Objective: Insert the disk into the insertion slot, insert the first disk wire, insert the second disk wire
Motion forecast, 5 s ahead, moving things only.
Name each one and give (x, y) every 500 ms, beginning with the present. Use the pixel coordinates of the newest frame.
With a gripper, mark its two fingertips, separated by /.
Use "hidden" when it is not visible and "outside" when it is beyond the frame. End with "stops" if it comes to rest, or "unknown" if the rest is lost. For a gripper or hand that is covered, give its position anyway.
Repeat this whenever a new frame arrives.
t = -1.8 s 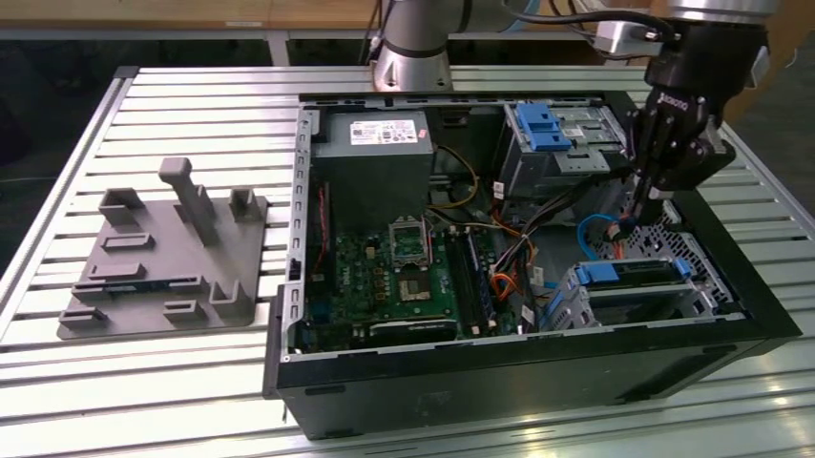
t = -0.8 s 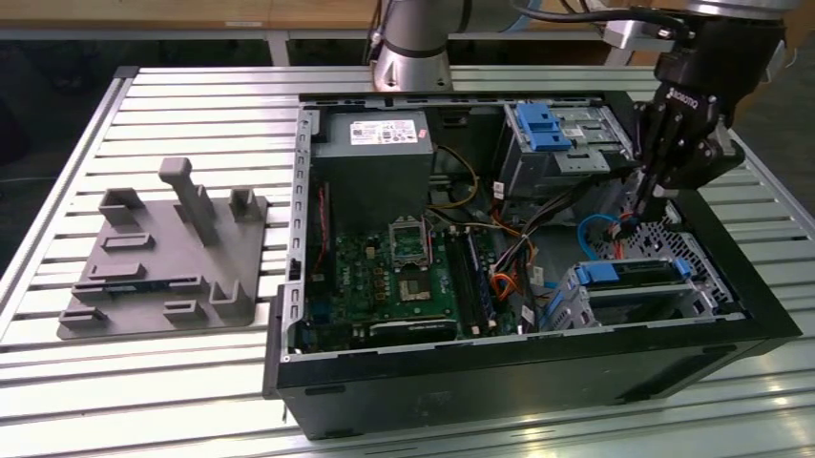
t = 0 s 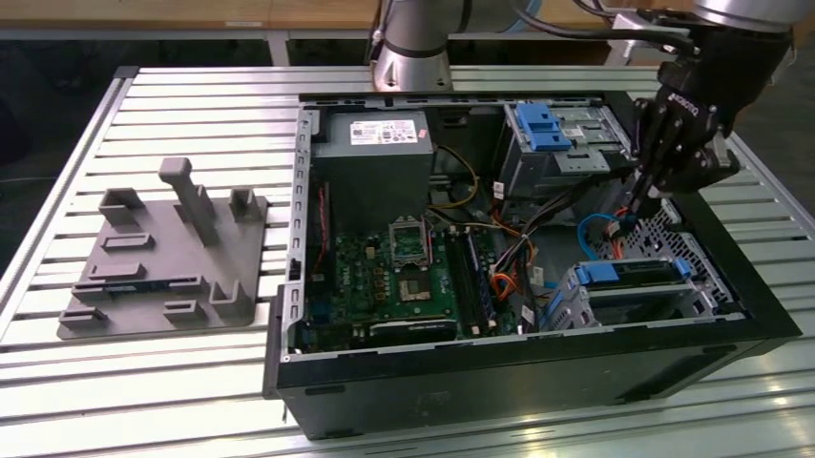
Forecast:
gripper: (636, 212)/(639, 216) (639, 217)/(641, 221) (642, 224)/(645, 228) (648, 235)/(651, 239) stops

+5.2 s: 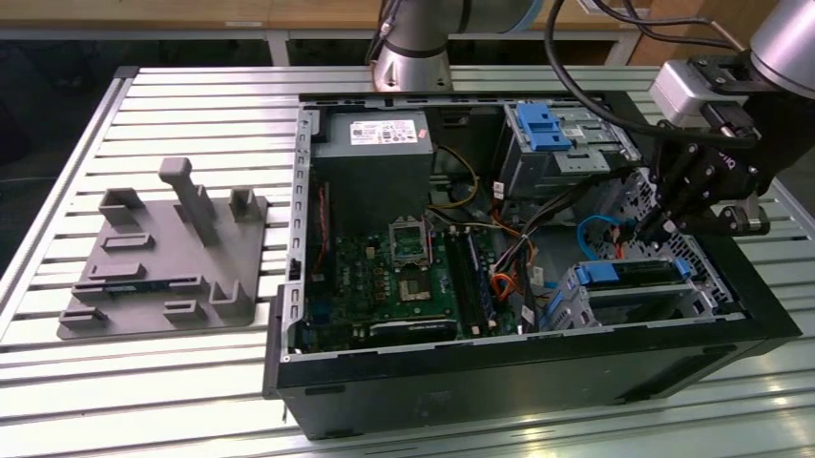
gripper: (647, 236)/(650, 241) (650, 240)/(653, 245) (650, 241)/(653, 247) (650, 242)/(653, 248) (651, 244)/(654, 250) (653, 247)/(656, 252) (656, 249)/(659, 255) stops

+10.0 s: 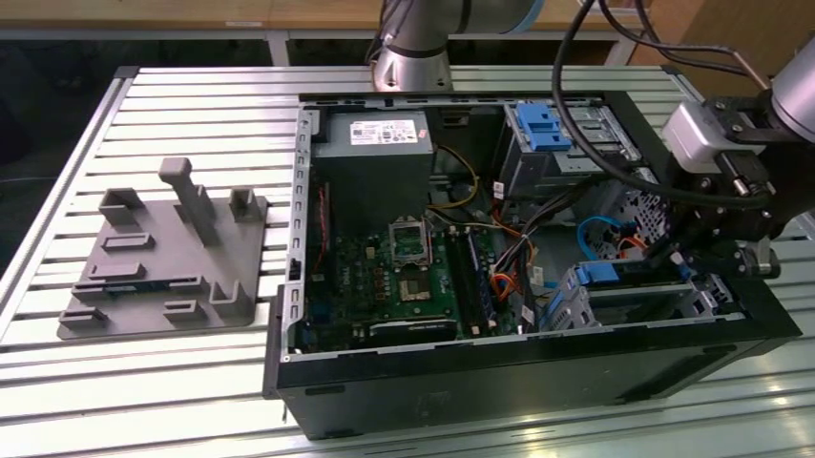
gripper: (655, 264)/(658, 270) (654, 266)/(657, 272) (653, 268)/(656, 274) (653, 259)/(662, 277) (659, 244)/(671, 269) (663, 238)/(676, 263) (664, 237)/(676, 262) (664, 237)/(676, 262) (664, 237)/(677, 261) (668, 233)/(681, 258) (671, 227)/(685, 251)

